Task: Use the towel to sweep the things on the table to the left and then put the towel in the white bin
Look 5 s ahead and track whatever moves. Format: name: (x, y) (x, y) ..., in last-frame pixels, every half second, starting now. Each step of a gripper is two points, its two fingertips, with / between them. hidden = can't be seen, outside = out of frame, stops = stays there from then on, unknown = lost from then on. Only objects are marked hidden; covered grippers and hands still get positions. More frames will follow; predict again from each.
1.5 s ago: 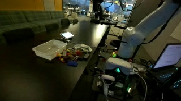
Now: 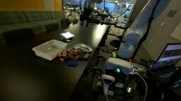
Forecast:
white towel: (83, 48) (83, 48) (83, 48) (83, 48) (83, 48) (83, 48) (83, 49) (83, 48) (84, 48) (87, 47) (90, 49)
gripper: (87, 26)/(82, 26) (86, 33)/(81, 34) (86, 40)/(82, 41) (87, 44)/(82, 45) (85, 46)/(80, 47) (85, 47)/(80, 48) (84, 49)/(81, 49) (82, 48)/(82, 48) (84, 46)/(83, 46) (88, 42)/(88, 42) (91, 46)/(91, 46)

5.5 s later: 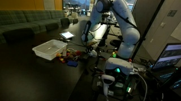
white towel: (92, 53) (91, 55) (87, 60) (82, 67) (75, 75) (66, 82) (56, 87) (51, 78) (56, 59) (67, 42) (76, 40)
blue sponge: (72, 64) (72, 64) (68, 66) (65, 67) stops
grey rectangular block: (86, 57) (84, 59) (79, 66) (70, 74) (61, 83) (52, 91) (44, 98) (40, 100) stops
black whiteboard eraser: (82, 57) (80, 58) (75, 64) (67, 71) (57, 77) (51, 82) (48, 84) (48, 86) stops
red plush radish with green leaves: (77, 54) (77, 54) (76, 55) (77, 58) (76, 60) (76, 61) stops
gripper: (91, 53)/(90, 54) (90, 55)/(89, 55) (85, 61)/(84, 61) (79, 68)/(78, 68) (72, 74)/(71, 75) (64, 84)/(63, 85) (54, 87)/(53, 88) (49, 73)/(47, 73) (55, 50)/(54, 50) (67, 35)/(67, 35) (75, 33)/(74, 32)

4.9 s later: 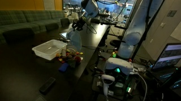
white towel: (75, 40) (81, 41) (82, 44) (83, 47) (84, 49) (84, 50) (85, 51) (86, 53) (85, 57) (82, 60) (77, 62)
blue sponge: (63, 67) (63, 67) (63, 67) (63, 67) (63, 67) (63, 67) (63, 67) (63, 67) (62, 68) (59, 69) (54, 72)
red plush radish with green leaves: (75, 61) (75, 61) (75, 61) (75, 61) (75, 61) (75, 61) (75, 61) (75, 61) (74, 62) (71, 65) (66, 69)
brown plush toy: (68, 58) (68, 58) (68, 58) (68, 58) (68, 58) (68, 58) (68, 58) (68, 58) (66, 58) (63, 58) (59, 59)
white cord: (73, 55) (73, 55) (73, 55) (73, 55) (73, 55) (73, 55) (73, 55) (73, 55) (71, 55) (69, 57) (65, 58)
small orange-yellow toy: (58, 55) (58, 55) (58, 55) (58, 55) (58, 55) (58, 55) (58, 55) (58, 55) (58, 55) (56, 55) (52, 55)
gripper: (74, 33)/(73, 32) (81, 34)/(80, 34) (84, 40)/(83, 40) (82, 45)/(82, 45) (80, 49)/(80, 49) (80, 50)/(79, 50) (82, 52)/(81, 52) (83, 54)/(82, 54) (79, 58)/(78, 58) (76, 61)/(75, 61) (70, 62)/(69, 62)

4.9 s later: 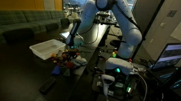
white towel: (79, 61) (71, 64) (63, 69) (56, 77) (51, 81) (45, 74) (46, 60) (59, 47) (71, 42) (79, 44) (82, 48)
blue sponge: (56, 70) (49, 75) (42, 79) (34, 86) (27, 90) (24, 90) (22, 89) stops
black whiteboard eraser: (48, 86) (46, 87) (43, 91) hidden hidden hidden hidden hidden hidden hidden hidden
red plush radish with green leaves: (68, 67) (61, 72) (55, 79) (48, 89) (44, 95) (44, 94) (44, 92) stops
brown plush toy: (60, 59) (55, 60) stops
white cord: (66, 58) (62, 60) (60, 62) stops
small orange-yellow toy: (54, 56) (48, 55) (48, 55) hidden hidden hidden (48, 55) stops
gripper: (72, 62)/(71, 62) (63, 65)/(62, 65) (57, 70)/(55, 71) (50, 79)/(48, 79) (43, 83)/(41, 84) (37, 72)/(36, 72) (42, 53)/(41, 52) (58, 39)/(57, 39) (71, 34)/(70, 34) (77, 38)/(77, 38) (80, 44)/(80, 43)

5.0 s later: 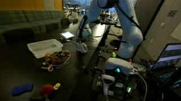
white towel: (82, 48) (80, 51) (76, 53) (71, 55) (66, 58) (63, 61) (61, 58) (64, 55) (72, 59) (78, 66) (78, 70)
brown plush toy: (55, 61) (55, 61) (55, 61) (55, 61) (52, 63) (48, 65) stops
wooden stick: (63, 65) (63, 65) (63, 65) (64, 66) (67, 69) (69, 72) (72, 75) (73, 77) stops
white cord: (60, 62) (60, 62) (60, 62) (59, 64) (56, 66) (53, 67) stops
gripper: (80, 44)/(80, 43) (77, 49)/(77, 49) (72, 53)/(71, 53) (66, 54)/(66, 54) (60, 58)/(59, 58) (56, 61)/(55, 61) (57, 55)/(56, 55) (61, 48)/(60, 47) (69, 50)/(68, 50) (84, 69)/(83, 69) (81, 75)/(80, 75)

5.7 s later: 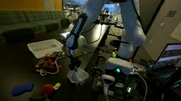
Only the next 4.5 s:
white towel: (78, 76) (73, 74) (67, 73) (58, 73) (53, 64) (60, 54) (70, 54) (80, 54) (83, 60) (83, 64)
wooden stick: (73, 78) hidden hidden (70, 71) stops
gripper: (77, 71)/(76, 72) (70, 68)/(69, 68) (63, 69)/(62, 70) (56, 68)/(55, 69) (51, 58)/(50, 59) (61, 46)/(60, 46) (73, 44)/(72, 44) (79, 50)/(78, 50) (83, 58)/(83, 58) (84, 64)/(83, 64)

